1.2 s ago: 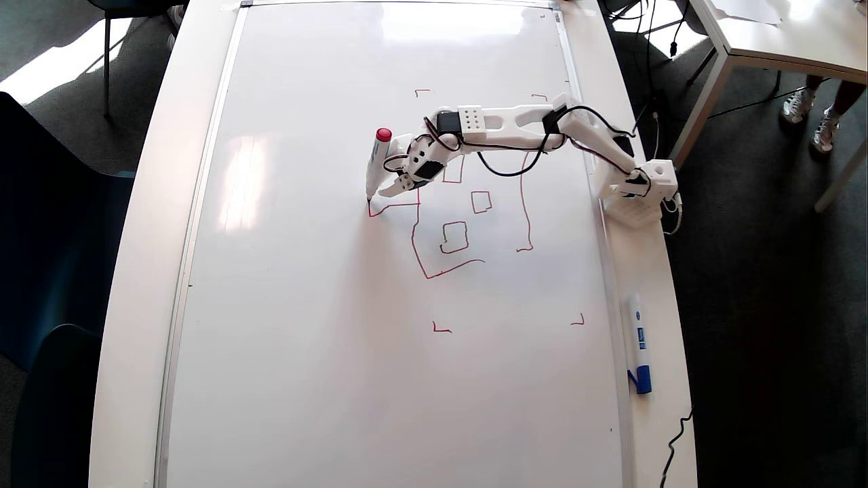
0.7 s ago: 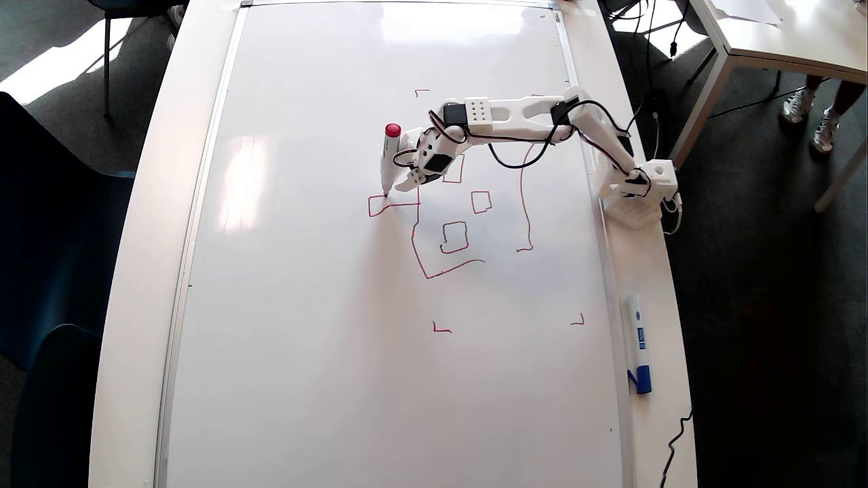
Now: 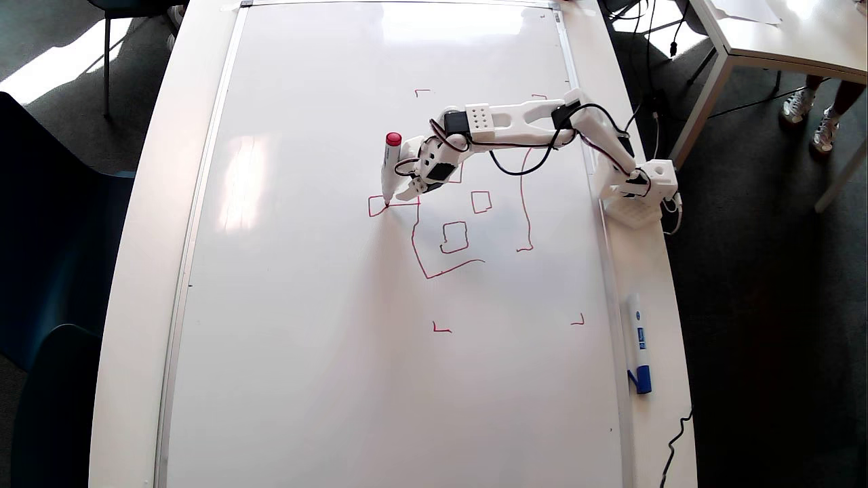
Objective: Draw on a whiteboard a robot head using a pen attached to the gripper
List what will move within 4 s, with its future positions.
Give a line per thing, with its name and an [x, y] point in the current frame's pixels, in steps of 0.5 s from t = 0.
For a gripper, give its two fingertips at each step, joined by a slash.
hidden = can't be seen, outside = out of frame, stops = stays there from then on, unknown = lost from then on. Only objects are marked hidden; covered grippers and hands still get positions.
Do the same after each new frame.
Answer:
white marker with red end: [391, 169] [393, 160] [434, 102] [502, 50] hidden hidden [648, 43] [663, 58] [663, 58]
gripper: [404, 202]/[404, 202] [400, 192]/[400, 192] [430, 140]/[430, 140] [464, 92]/[464, 92] [581, 11]/[581, 11] [678, 6]/[678, 6] [674, 45]/[674, 45] [703, 55]/[703, 54] [706, 56]/[706, 56]

